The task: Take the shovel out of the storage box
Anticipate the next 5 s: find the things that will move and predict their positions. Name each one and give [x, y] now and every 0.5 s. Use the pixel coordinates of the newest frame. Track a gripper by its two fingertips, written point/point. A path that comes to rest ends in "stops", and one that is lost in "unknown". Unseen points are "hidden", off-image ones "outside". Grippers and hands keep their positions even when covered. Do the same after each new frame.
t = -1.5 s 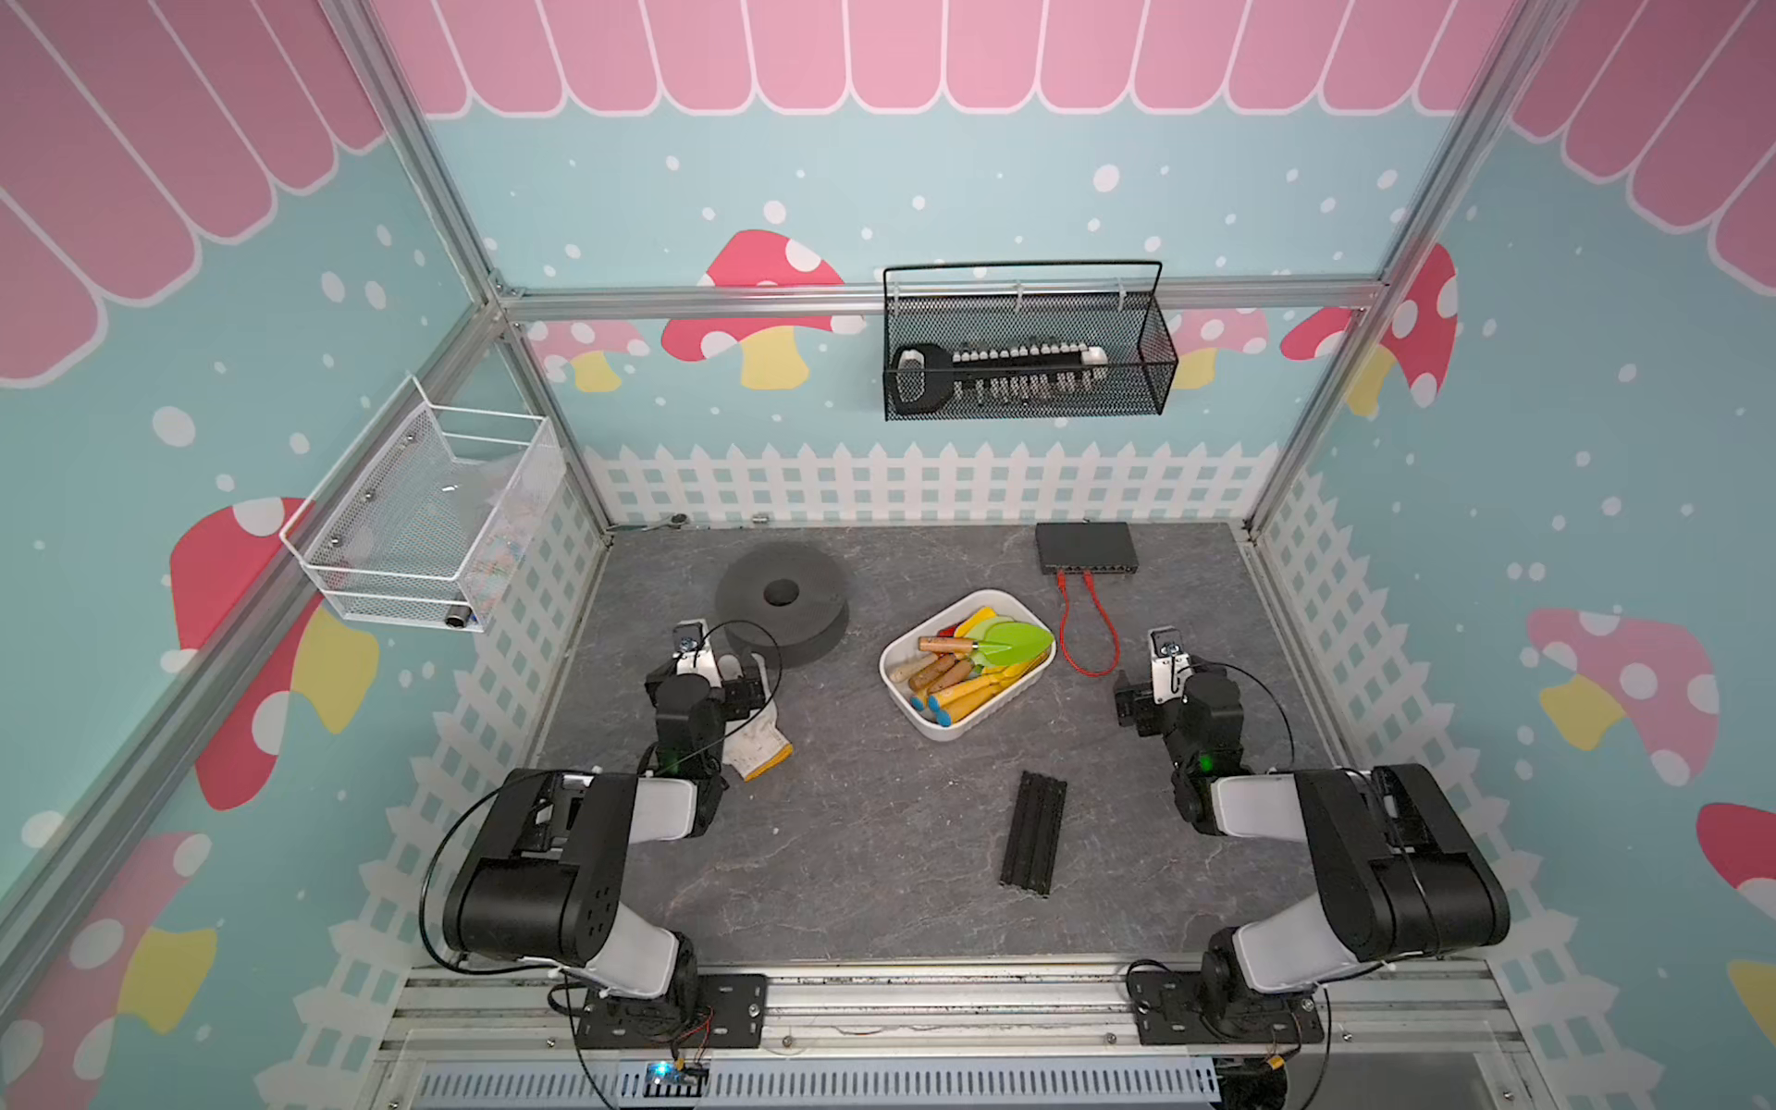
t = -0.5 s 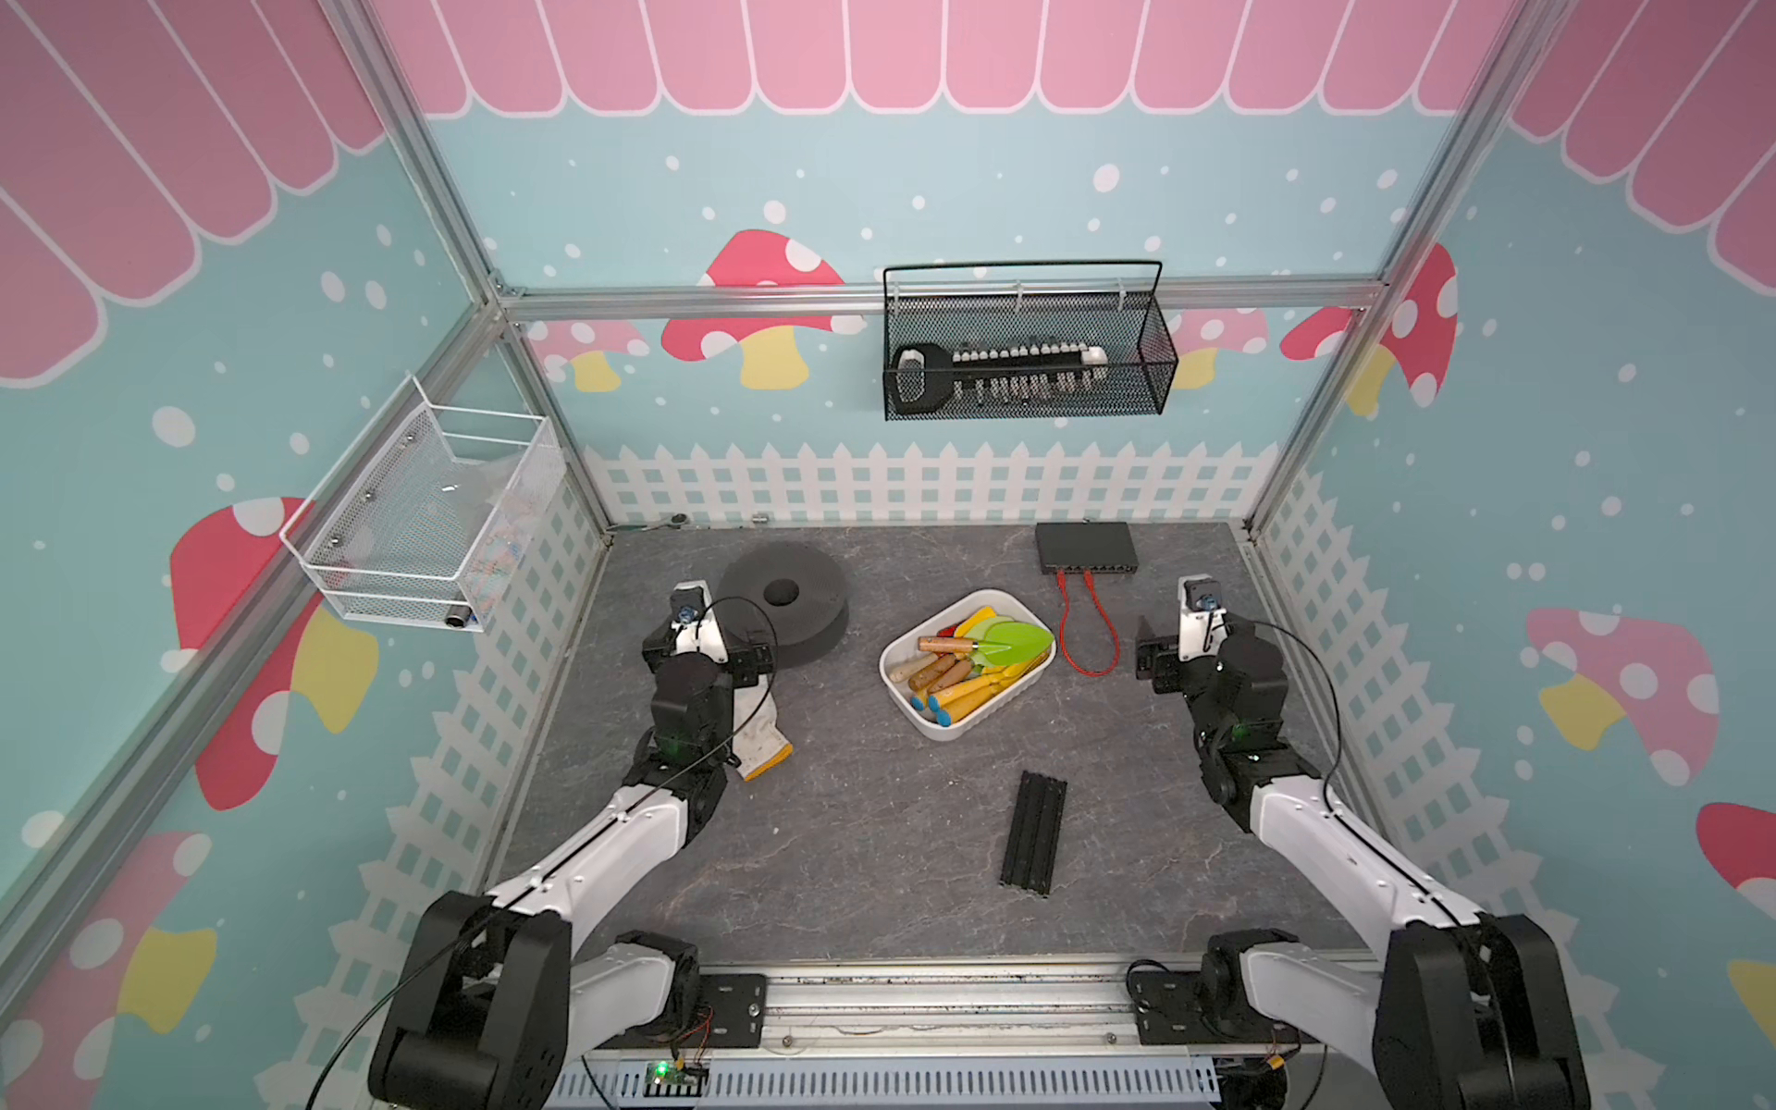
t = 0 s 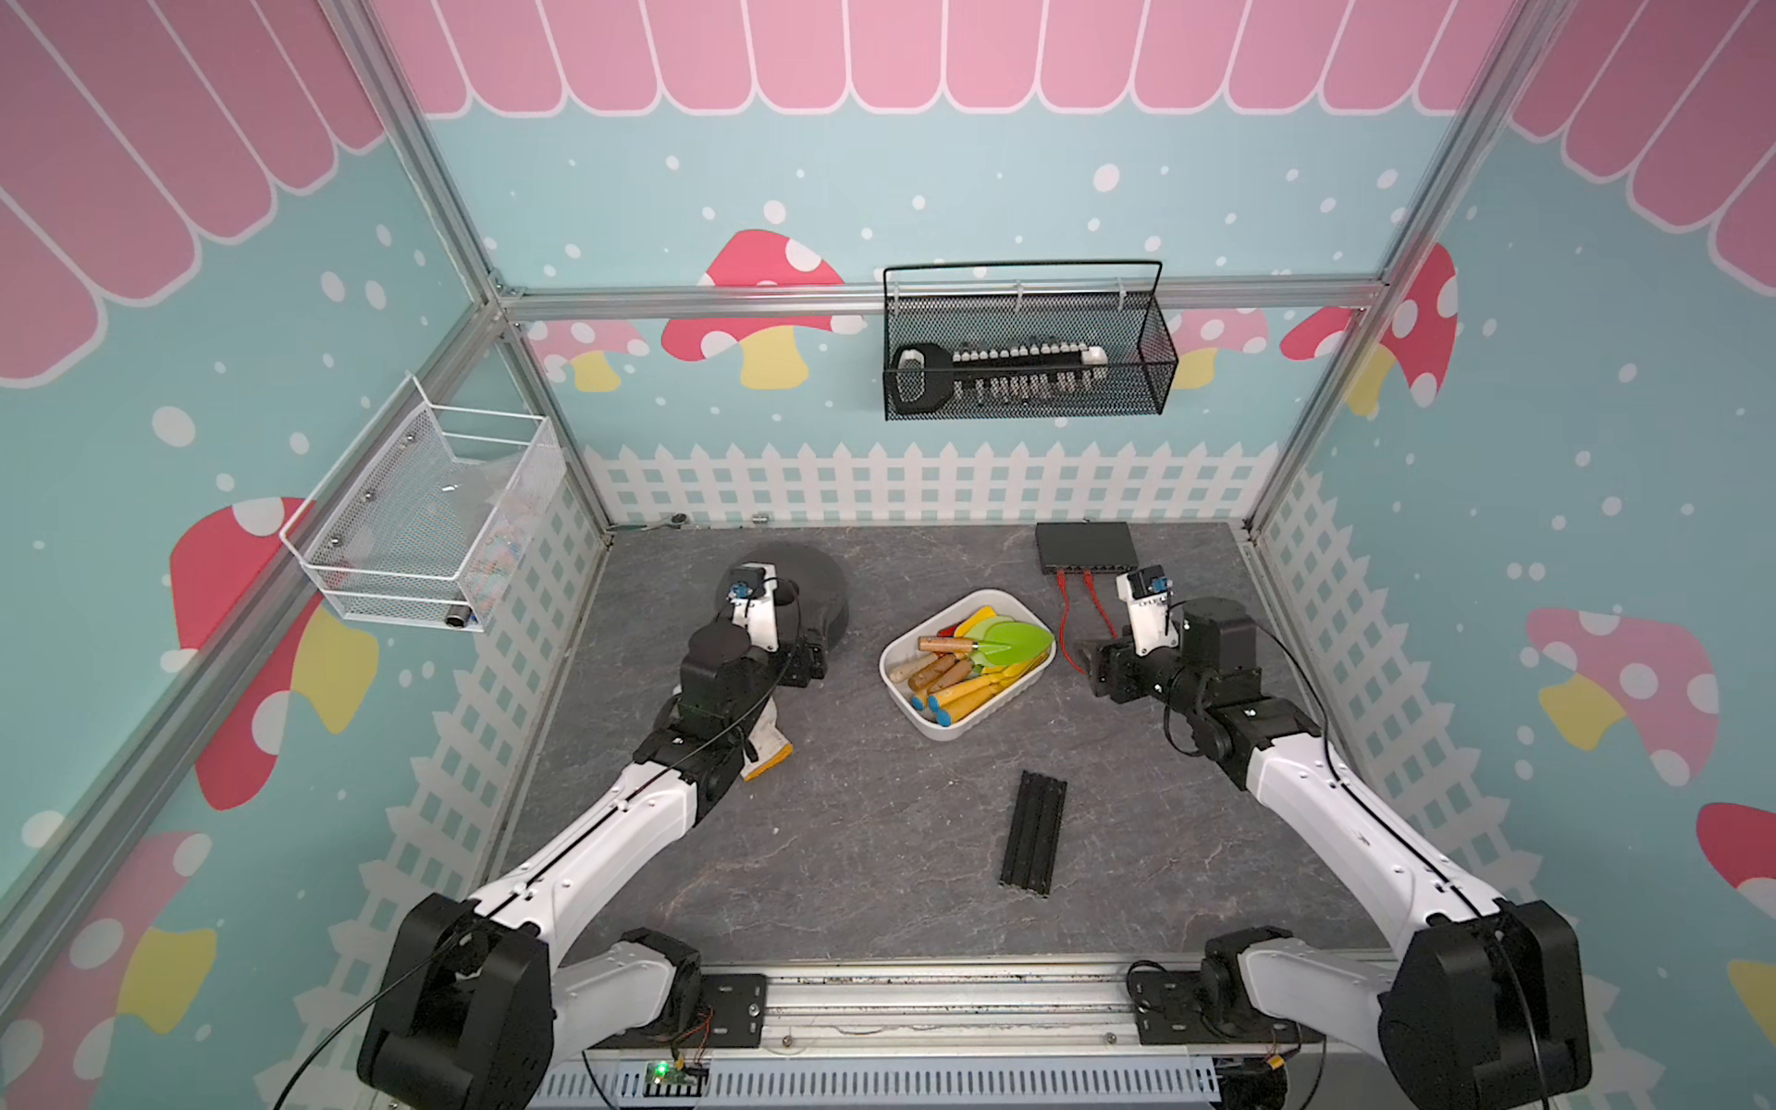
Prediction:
white storage box: [966, 663] [966, 663] [966, 663] [966, 663] [968, 663] [963, 658] [906, 673] [871, 695] [855, 702] stops
bright green shovel with wooden handle: [991, 644] [991, 644] [991, 644] [991, 644] [993, 641] [981, 633] [917, 643] [882, 662] [863, 666] stops
pale green shovel with wooden handle: [960, 658] [960, 658] [960, 658] [960, 658] [963, 658] [955, 655] [898, 676] [862, 698] stops
yellow shovel with blue tip: [982, 680] [982, 680] [982, 680] [982, 680] [985, 680] [983, 672] [931, 682] [901, 701] [885, 702] stops
robot's left gripper: [763, 606]/[825, 612] [872, 598]/[909, 615] [913, 612]/[942, 630] [916, 618]/[942, 633] [928, 620]/[934, 623] [919, 624]/[922, 626] [854, 655]/[857, 656] [817, 685]/[820, 685] [800, 696]/[803, 696] [791, 682]/[818, 680] [832, 676]/[858, 684]
robot's right gripper: [1075, 646]/[1123, 633] [1050, 682]/[1087, 669] [1047, 690]/[1083, 676] [1047, 690]/[1083, 677] [1049, 692]/[1085, 678] [1051, 690]/[1086, 676] [1049, 691]/[1085, 676] [1003, 700]/[1037, 681] [932, 706]/[973, 689] [891, 694]/[932, 683] [913, 678]/[958, 668]

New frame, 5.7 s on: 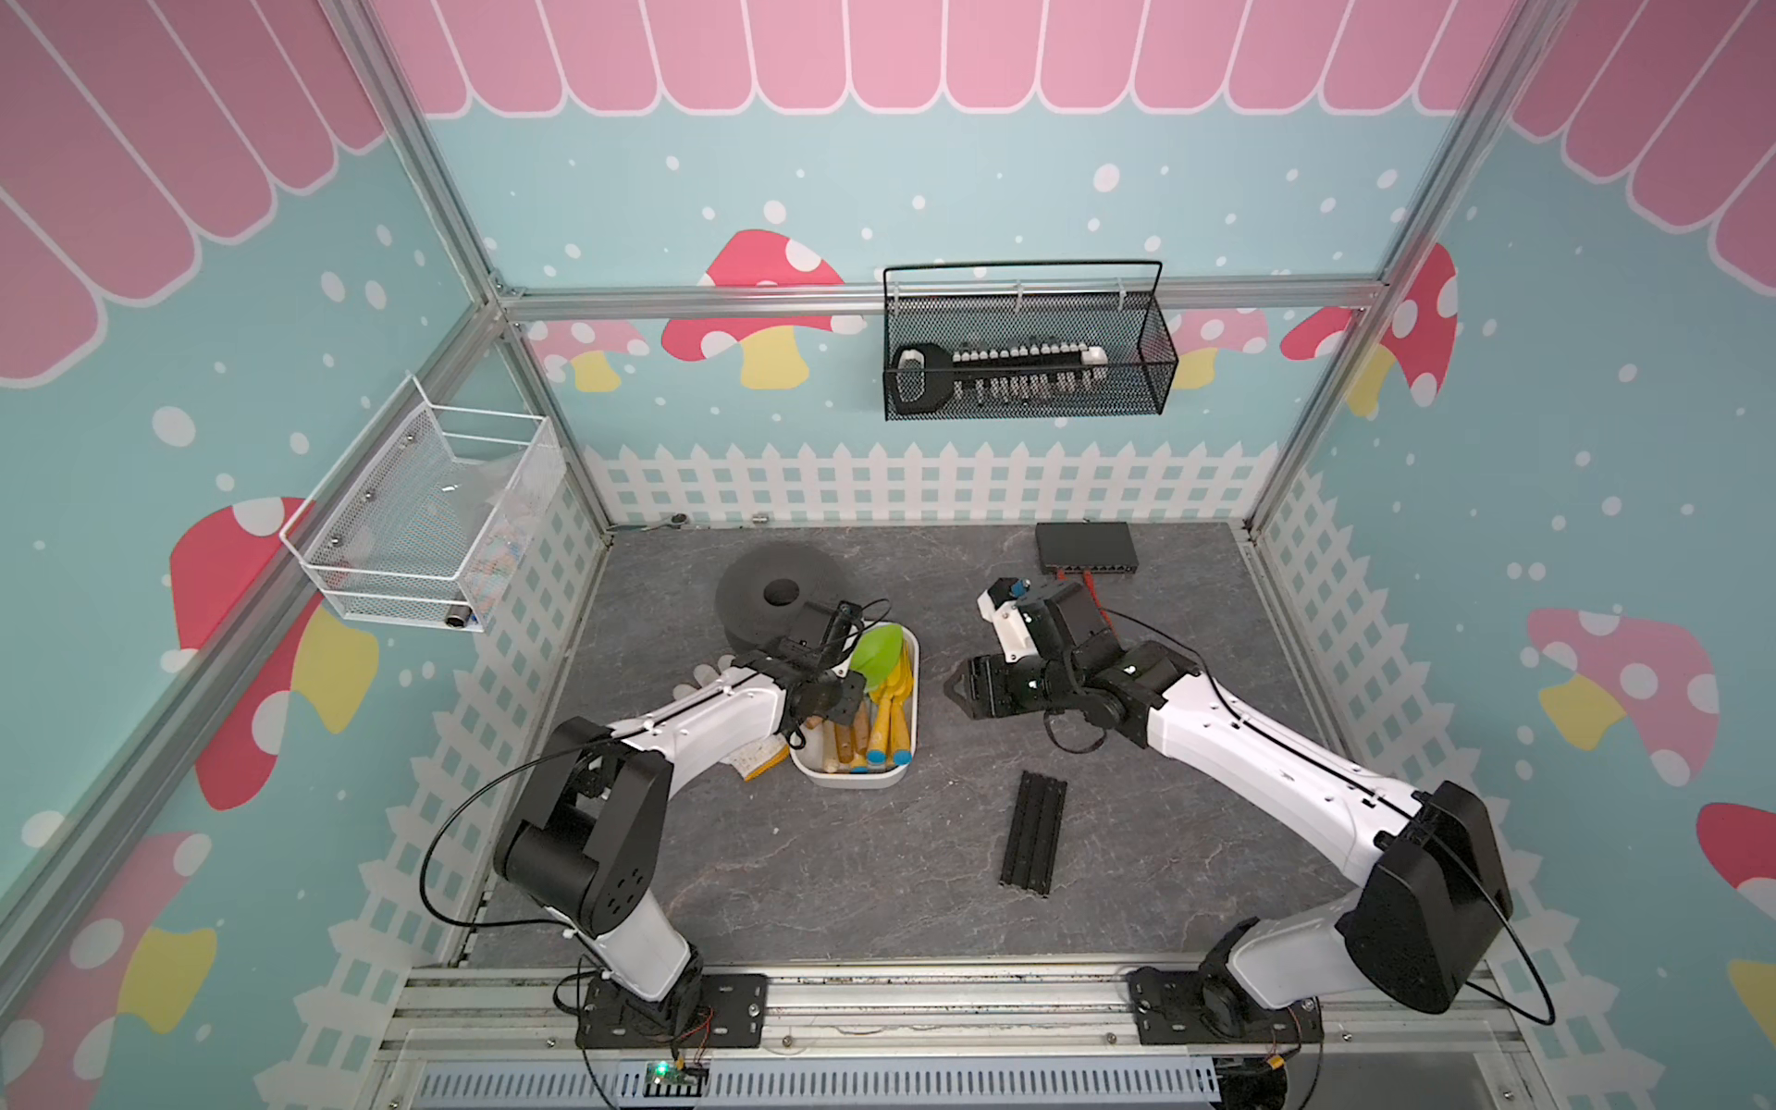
bright green shovel with wooden handle: [863, 666] [863, 666] [857, 663] [848, 646] [839, 629] [855, 661] [876, 662] [896, 663] [917, 657] [938, 646] [957, 635]
robot's left gripper: [828, 684]/[853, 693] [832, 685]/[850, 691] [827, 686]/[847, 693] [827, 683]/[841, 688] [829, 656]/[844, 658] [856, 692]/[870, 693] [897, 700]/[911, 704] [903, 699]/[916, 704] [905, 697]/[941, 714] [909, 693]/[945, 715] [938, 704]/[958, 727]
robot's right gripper: [947, 687]/[990, 682] [954, 688]/[995, 683] [955, 686]/[997, 682] [952, 691]/[992, 685] [944, 678]/[984, 667] [926, 667]/[957, 654] [909, 658]/[936, 644] [918, 650]/[931, 645] [925, 648]/[927, 647] [967, 620]/[968, 619] [971, 619]/[972, 618]

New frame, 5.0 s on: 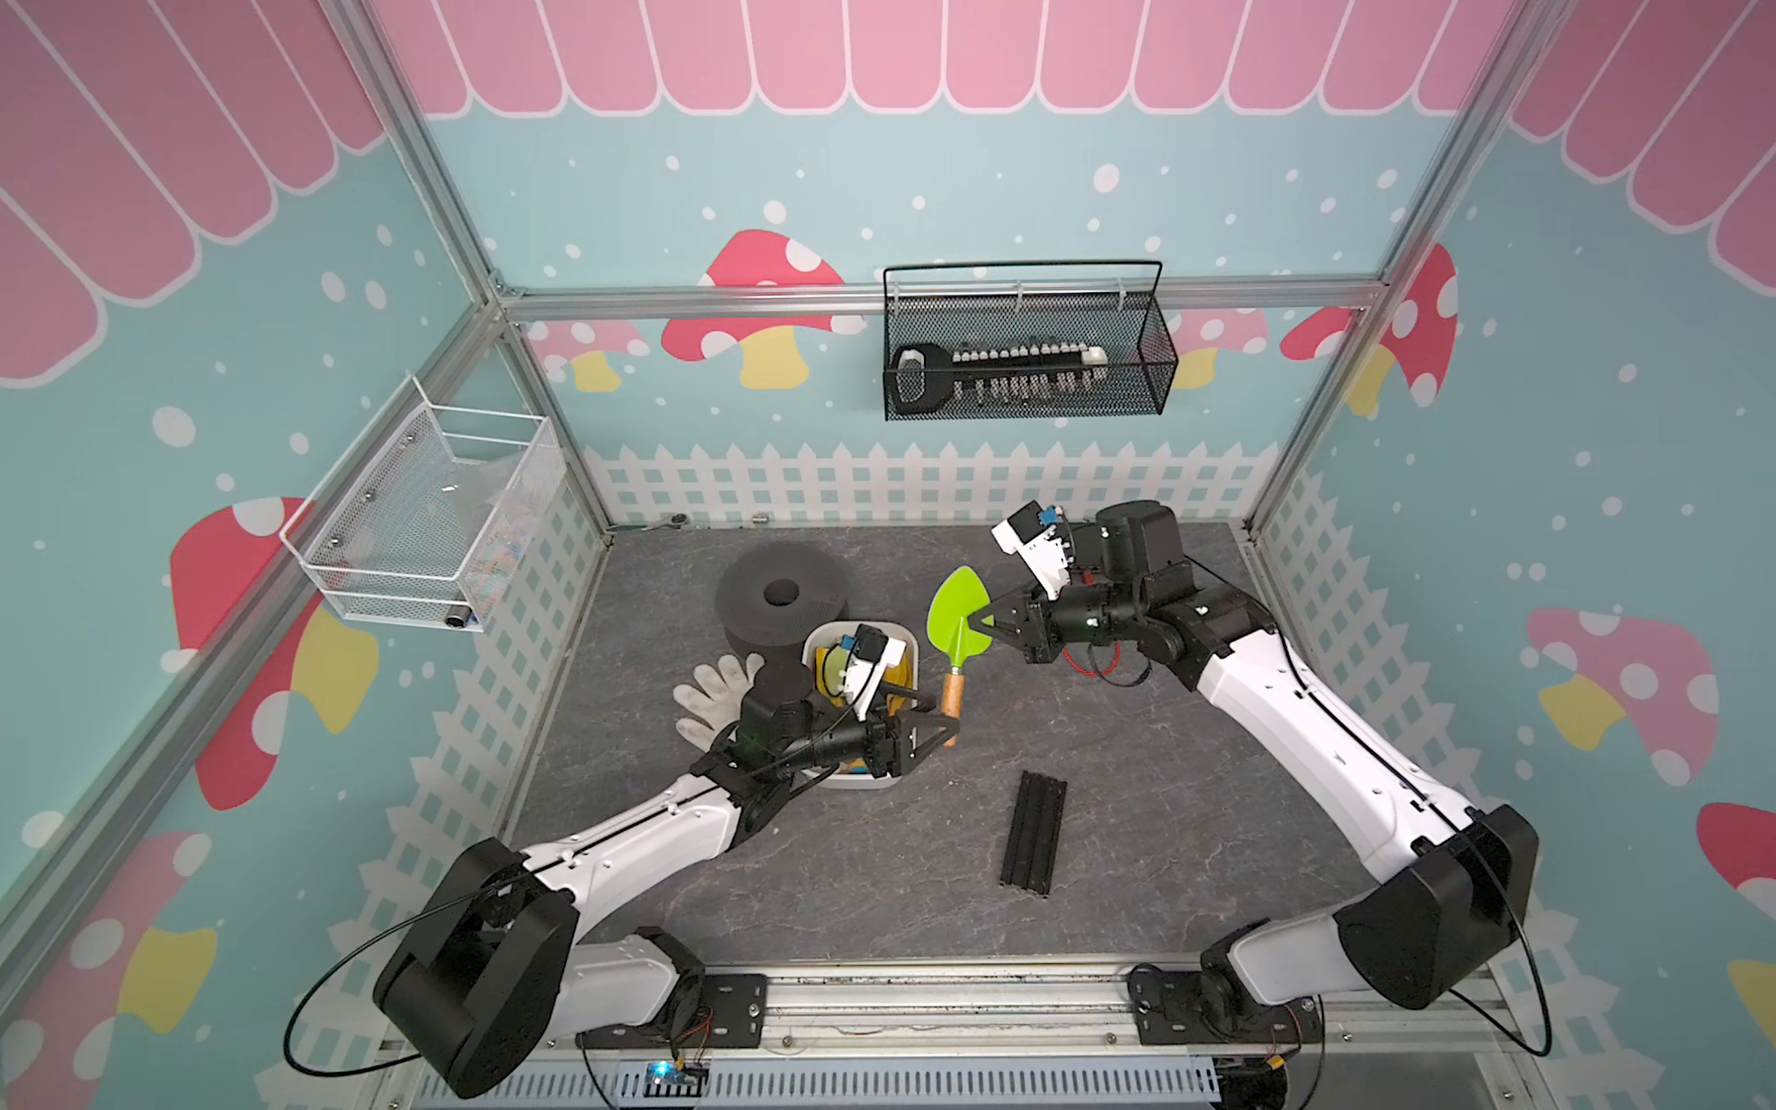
bright green shovel with wooden handle: [957, 635] [958, 635] [960, 635] [932, 625] [923, 624] [921, 624] [921, 626] [926, 629] [943, 621] stops
robot's left gripper: [936, 703]/[957, 727] [958, 716]/[963, 727] [958, 716]/[963, 724] [932, 704]/[941, 711] [924, 699]/[933, 705] [924, 700]/[933, 706] [926, 703]/[936, 709] [920, 700]/[940, 712] [873, 692]/[905, 700] [851, 693]/[888, 699] [849, 698]/[887, 703]
robot's right gripper: [971, 621]/[972, 619] [969, 615]/[970, 613] [966, 623]/[979, 601] [997, 655]/[1032, 643] [952, 686]/[984, 673] [920, 676]/[951, 664] [909, 669]/[935, 660] [914, 670]/[930, 664] [944, 648]/[958, 646] stops

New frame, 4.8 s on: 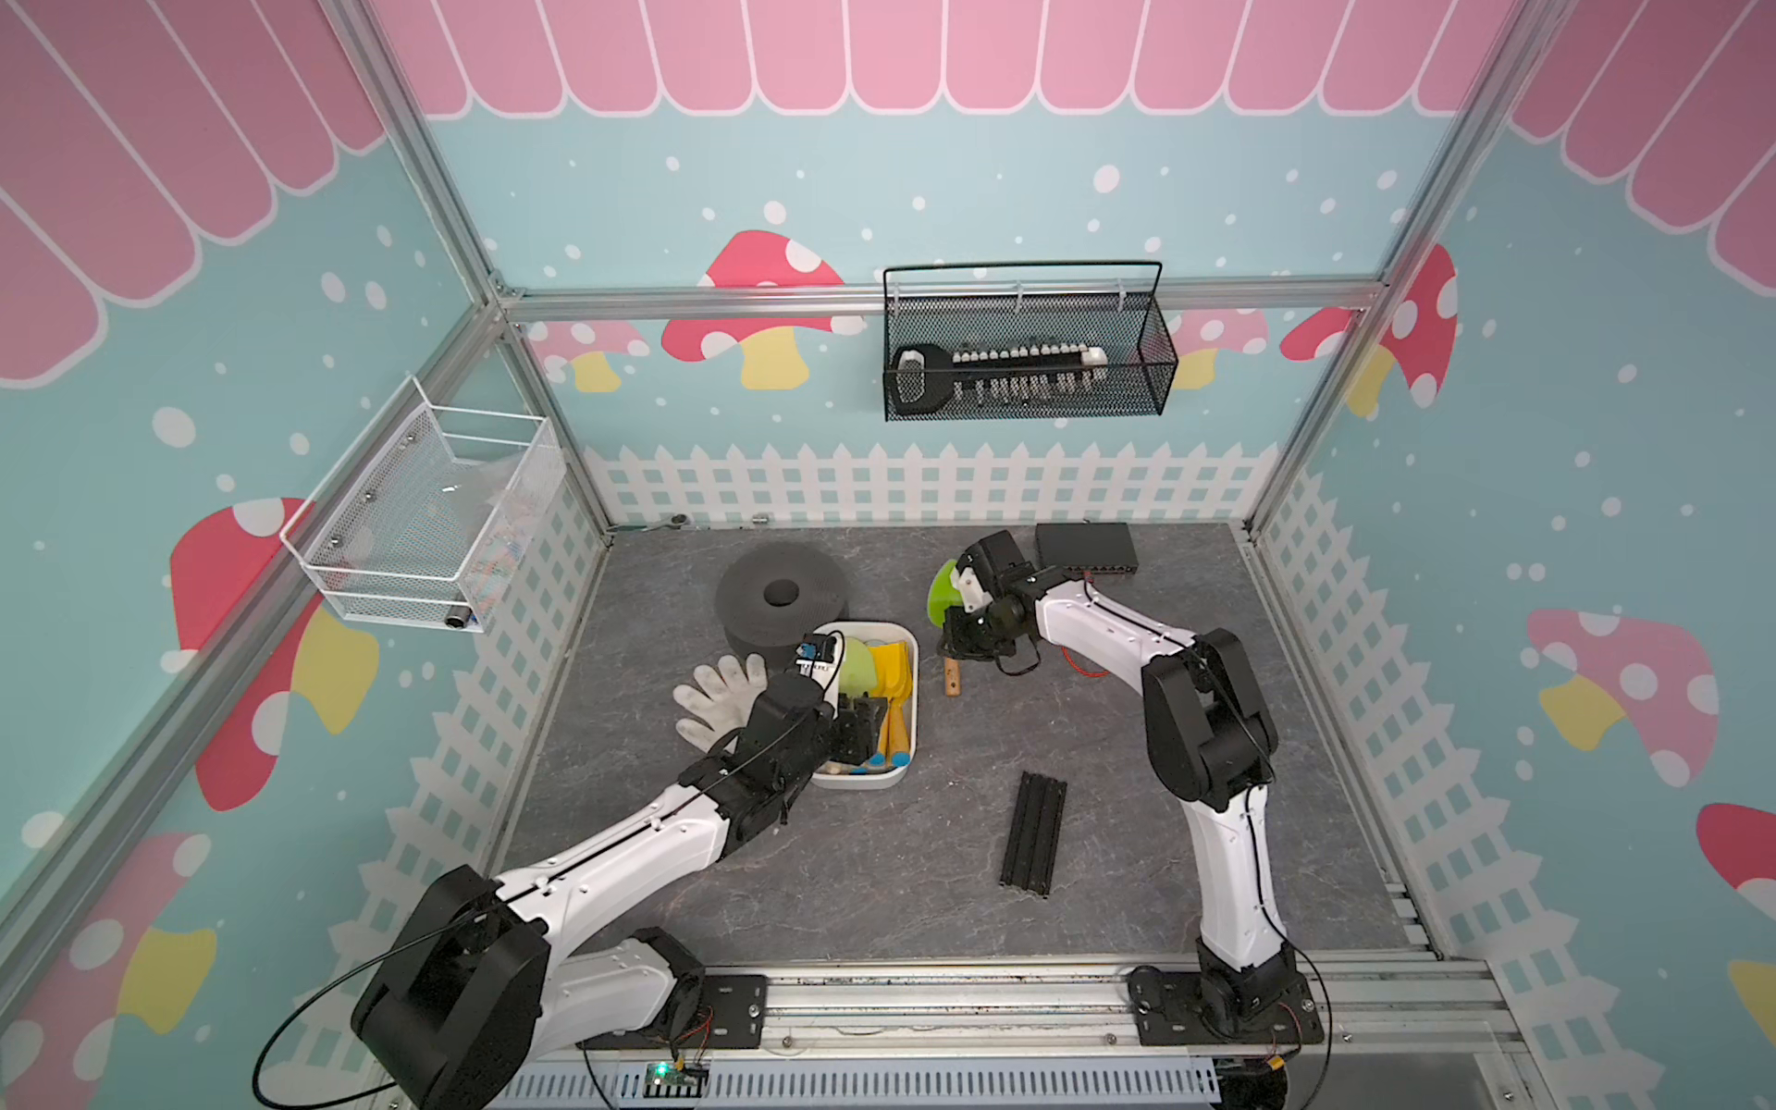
robot's right gripper: [941, 648]/[954, 649] [940, 652]/[953, 654] [933, 659]/[951, 661] [928, 654]/[948, 658] [921, 674]/[941, 677] [931, 672]/[959, 673] [950, 676]/[976, 672] [969, 702]/[994, 696] stops

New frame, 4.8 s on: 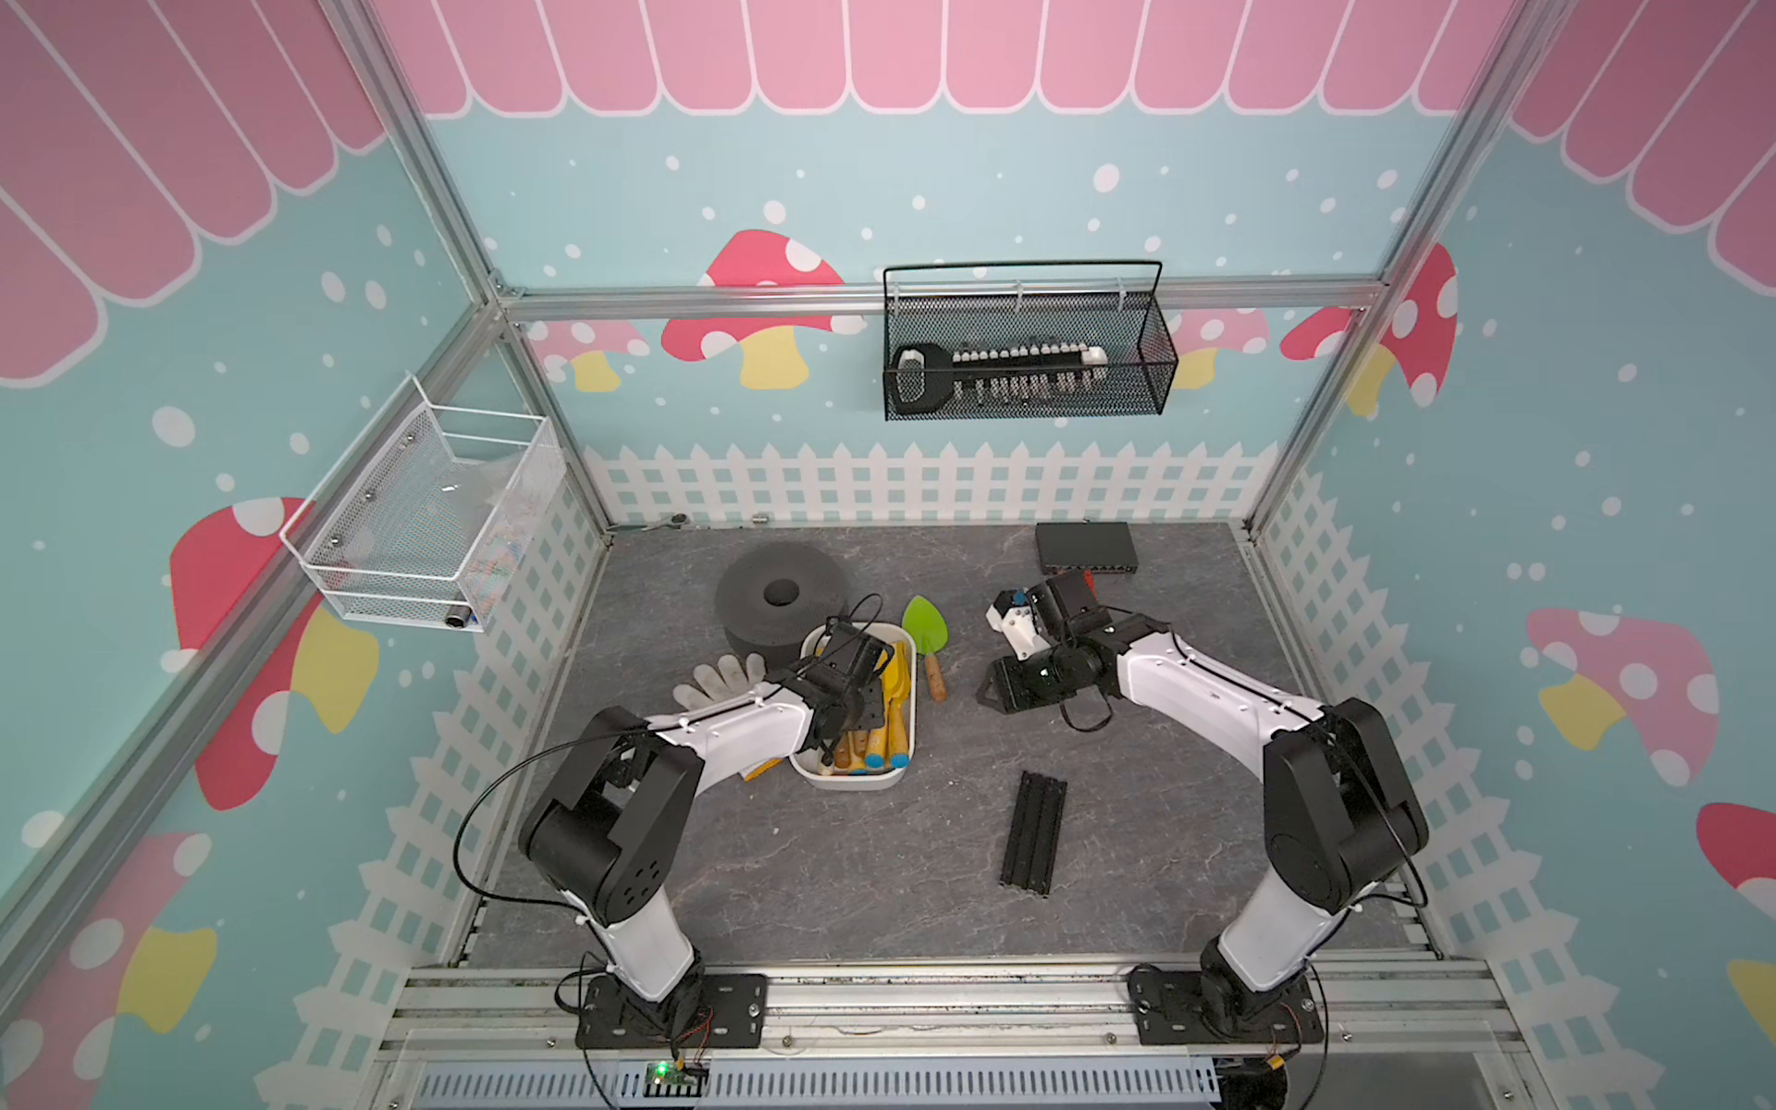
pale green shovel with wooden handle: [849, 702] [849, 702] [846, 699] [843, 695] [842, 693] [849, 700] [849, 702] [848, 702] [846, 701] [846, 679] [854, 655]

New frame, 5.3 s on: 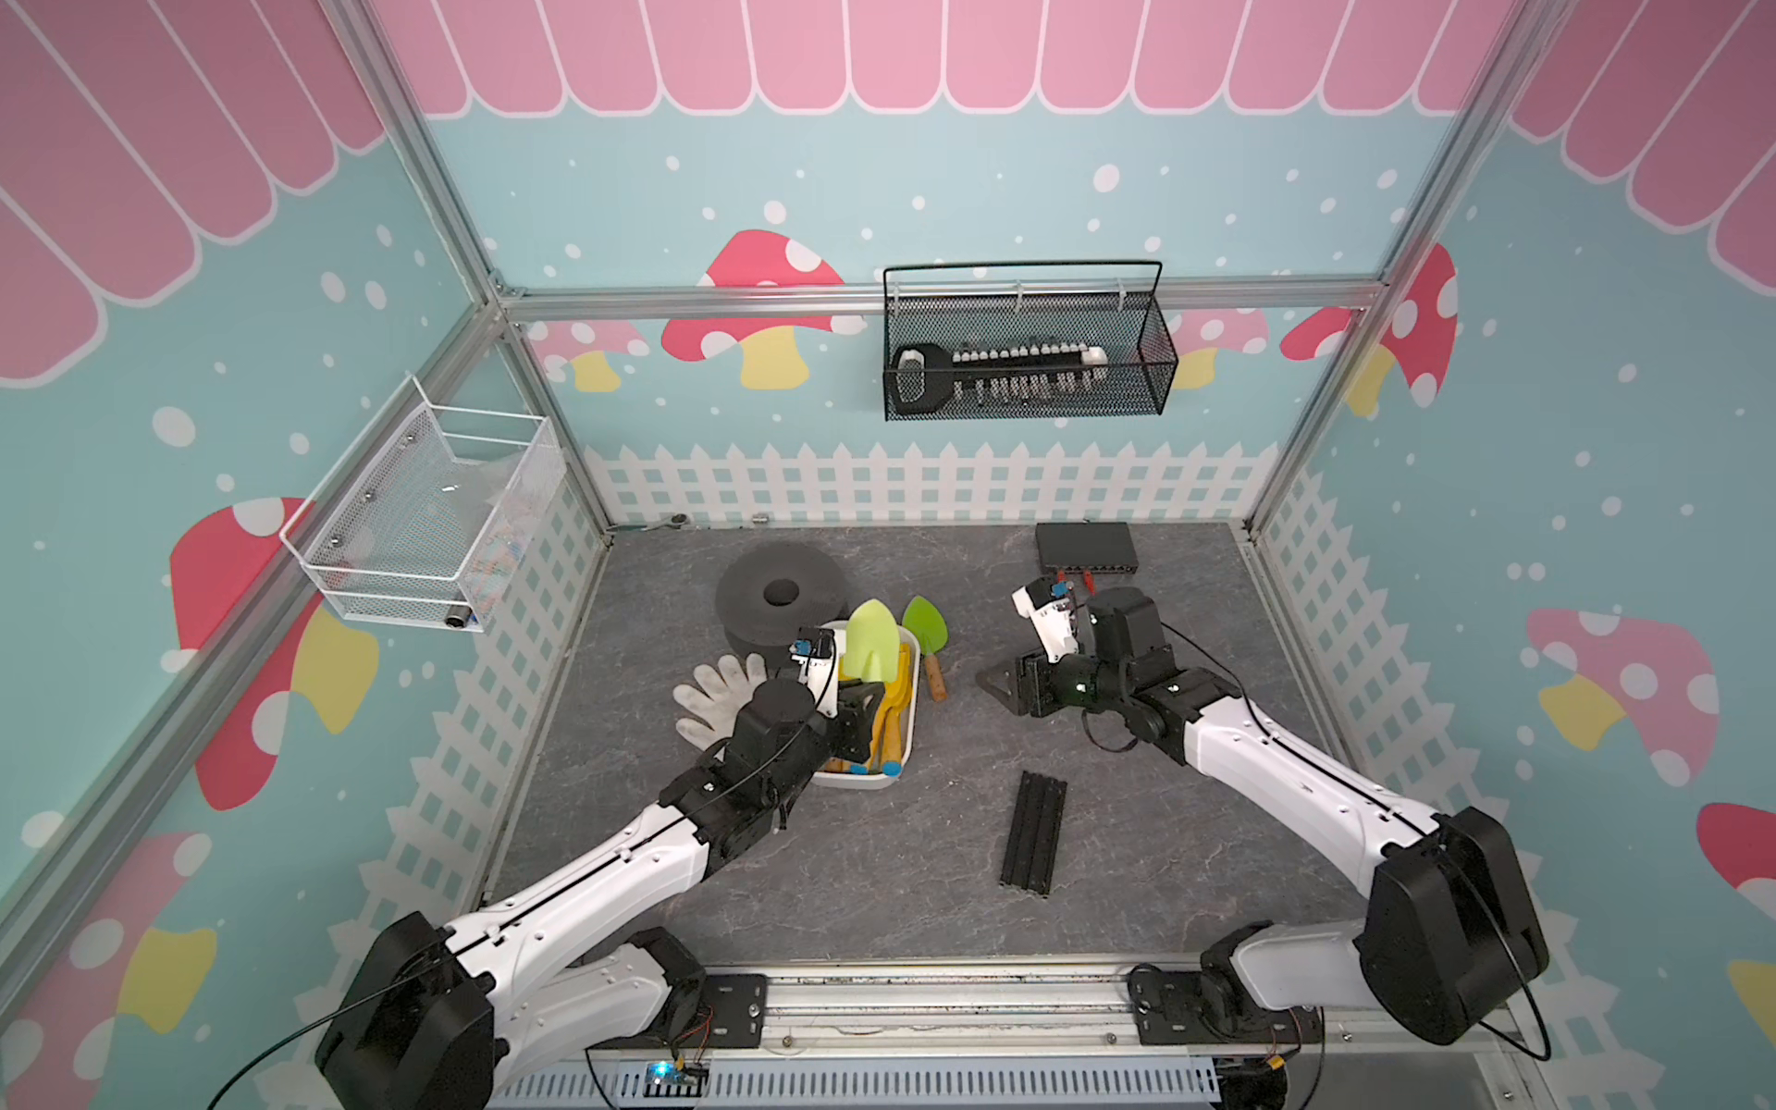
pale green shovel with wooden handle: [866, 663] [913, 691] [929, 700] [939, 707] [950, 710] [974, 698] [985, 690] [982, 685] [977, 676] [949, 648] [927, 641]
robot's left gripper: [867, 685]/[881, 688] [910, 707]/[923, 714] [928, 717]/[941, 724] [936, 721]/[949, 730] [936, 721]/[967, 743] [940, 724]/[967, 746] [960, 737]/[977, 756] [972, 742]/[981, 754] [971, 737]/[977, 743] [942, 709]/[952, 715] [924, 704]/[935, 709]
robot's right gripper: [978, 677]/[1005, 668] [968, 674]/[989, 666] [963, 673]/[982, 669] [963, 680]/[968, 679] [969, 683]/[971, 683] [989, 669]/[991, 668] [1006, 659]/[1007, 658] [1005, 653]/[1006, 652] [1002, 655]/[1023, 644] [998, 675]/[1030, 664] [949, 691]/[987, 675]

